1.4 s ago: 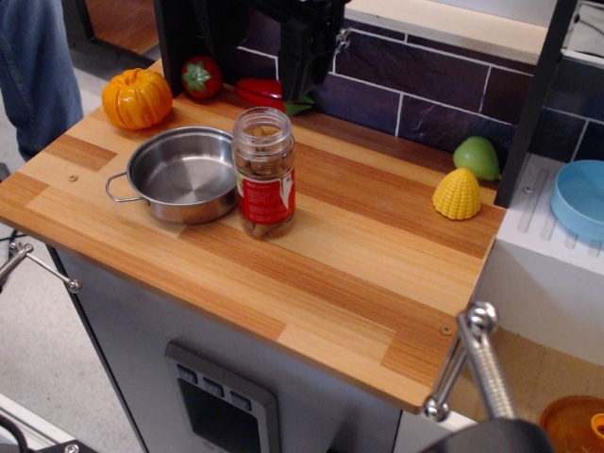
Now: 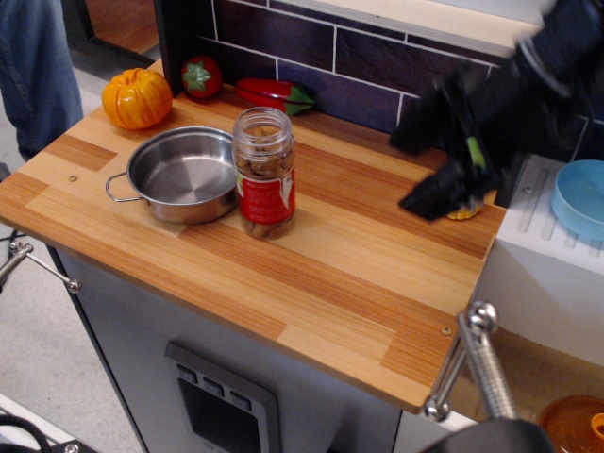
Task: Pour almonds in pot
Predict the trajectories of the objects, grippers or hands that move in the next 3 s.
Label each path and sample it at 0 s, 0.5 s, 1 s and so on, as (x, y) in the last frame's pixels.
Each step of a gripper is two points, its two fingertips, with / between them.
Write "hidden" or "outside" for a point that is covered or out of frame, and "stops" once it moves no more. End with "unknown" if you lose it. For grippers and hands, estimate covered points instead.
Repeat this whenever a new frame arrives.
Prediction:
clear almond jar with red label: (265, 174) (265, 174) (259, 175) (240, 170) (226, 131) (215, 58) (193, 42)
steel pot with two handles: (186, 175) (186, 175) (184, 174) (174, 168) (166, 162) stops
black robot gripper: (393, 142)/(403, 206) (353, 149)/(353, 207) (290, 153)/(279, 208) (234, 148)/(218, 197) (220, 113)/(204, 156) (217, 53)/(207, 91) (192, 46)/(196, 82)

